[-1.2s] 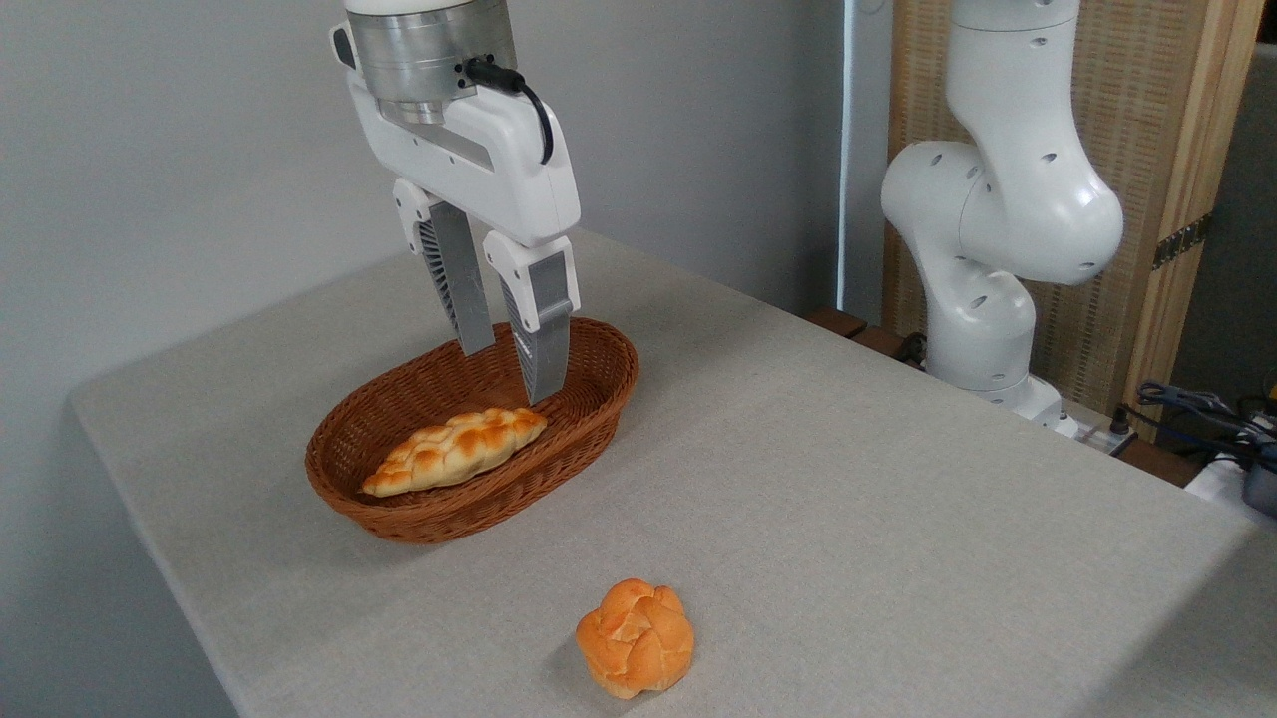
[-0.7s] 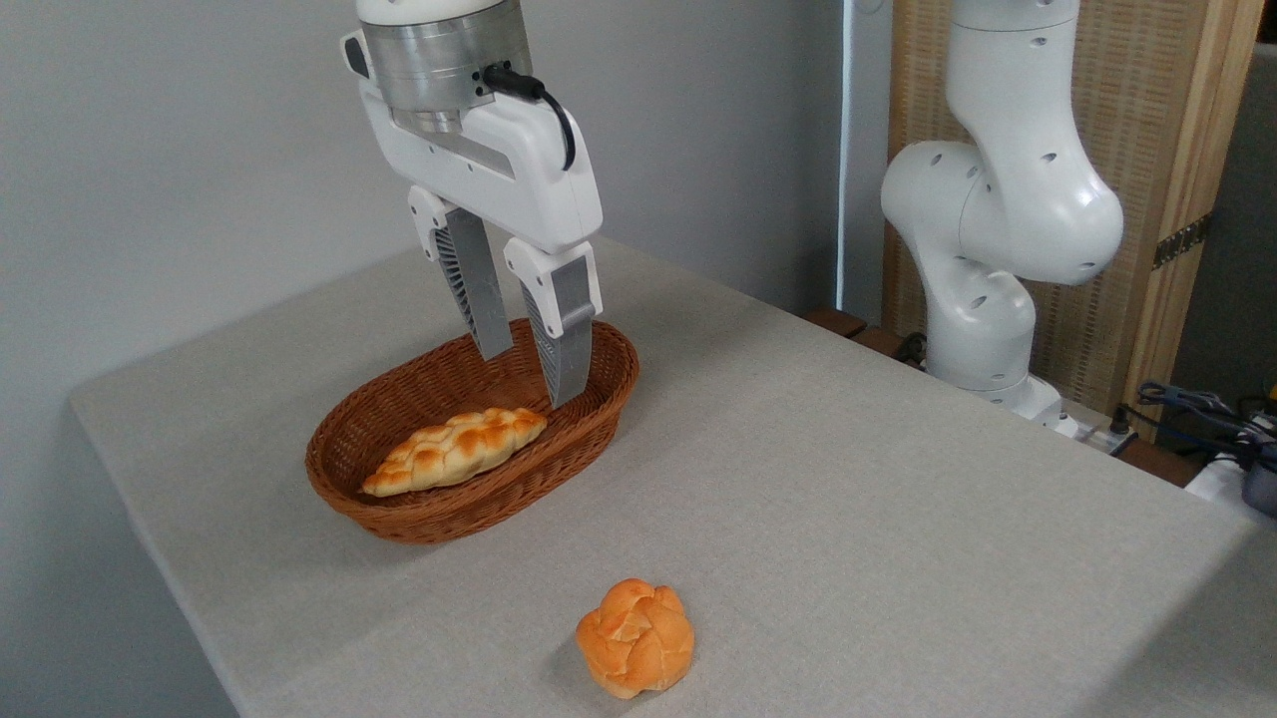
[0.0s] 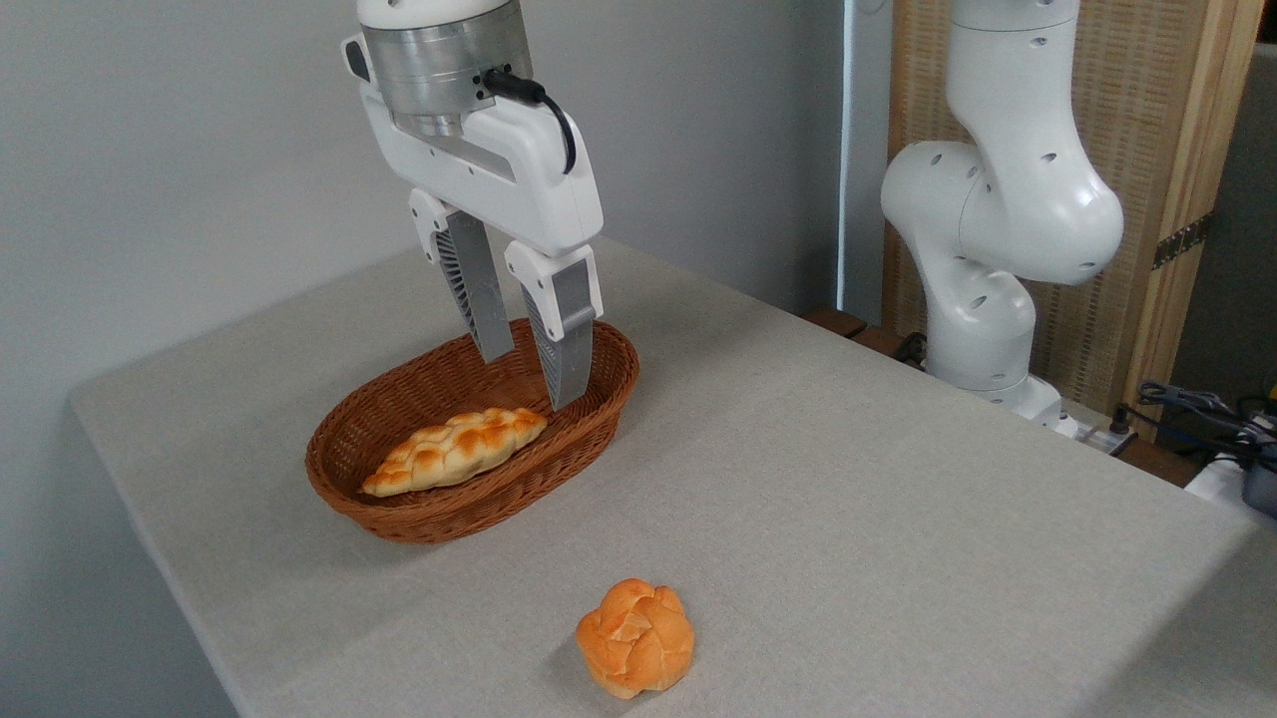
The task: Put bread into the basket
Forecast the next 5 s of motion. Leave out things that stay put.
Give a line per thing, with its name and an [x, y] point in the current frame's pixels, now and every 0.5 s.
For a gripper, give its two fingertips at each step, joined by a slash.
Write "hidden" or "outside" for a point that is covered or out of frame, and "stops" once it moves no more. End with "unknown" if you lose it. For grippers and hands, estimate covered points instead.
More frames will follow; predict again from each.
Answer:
round orange bread roll: [636, 638] [636, 638] [636, 638] [636, 645] [637, 657] [638, 660] [638, 660] [629, 651] [623, 645] [613, 630] [597, 578]
white gripper with gray fingers: [499, 355]/[569, 403] [499, 387]/[567, 437] [546, 469]/[605, 522] [583, 549]/[634, 604] [595, 595]/[642, 653] [597, 597]/[642, 655] [597, 598]/[642, 658] [600, 616]/[631, 645] [595, 613]/[621, 636] [587, 596]/[609, 617] [571, 543]/[591, 562]

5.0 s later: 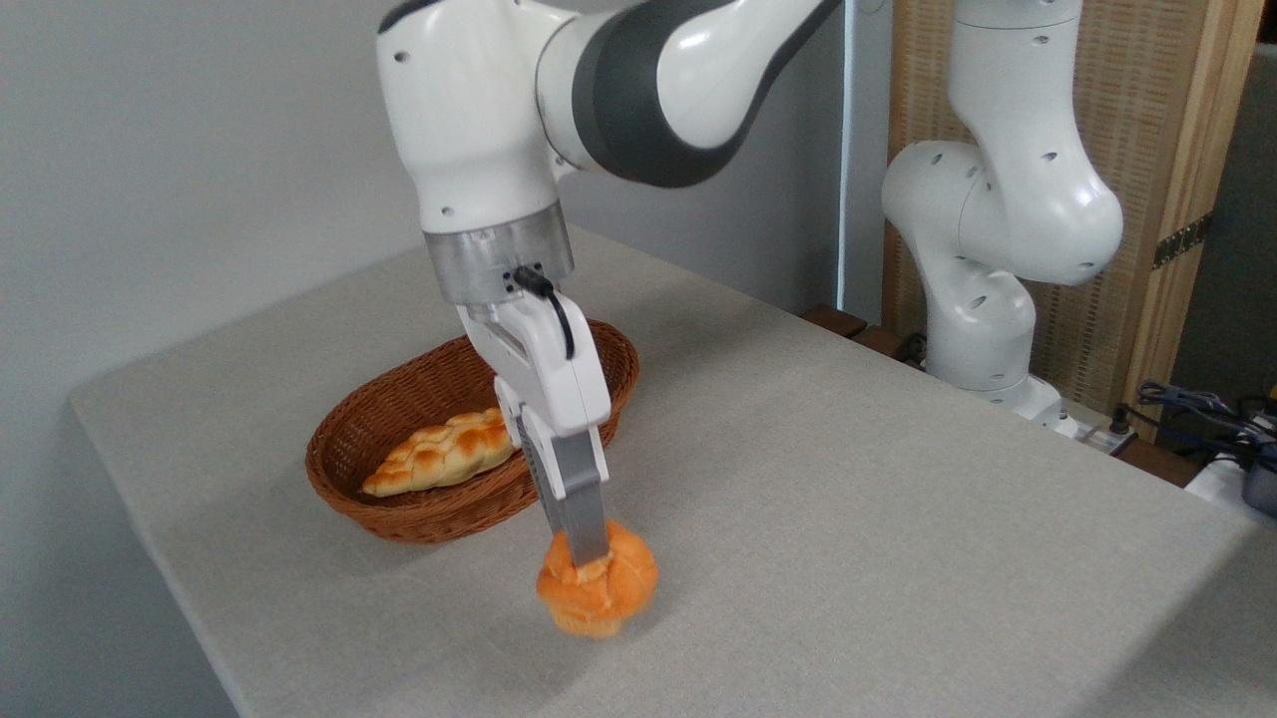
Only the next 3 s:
round orange bread roll: [597, 578] [585, 511] [574, 443] [567, 403] stops
white gripper with gray fingers: [571, 543]/[591, 562] [544, 470]/[564, 488] [517, 397]/[537, 414] [469, 344]/[501, 365] [438, 337]/[493, 373] [466, 345]/[530, 393] [473, 341]/[537, 389]

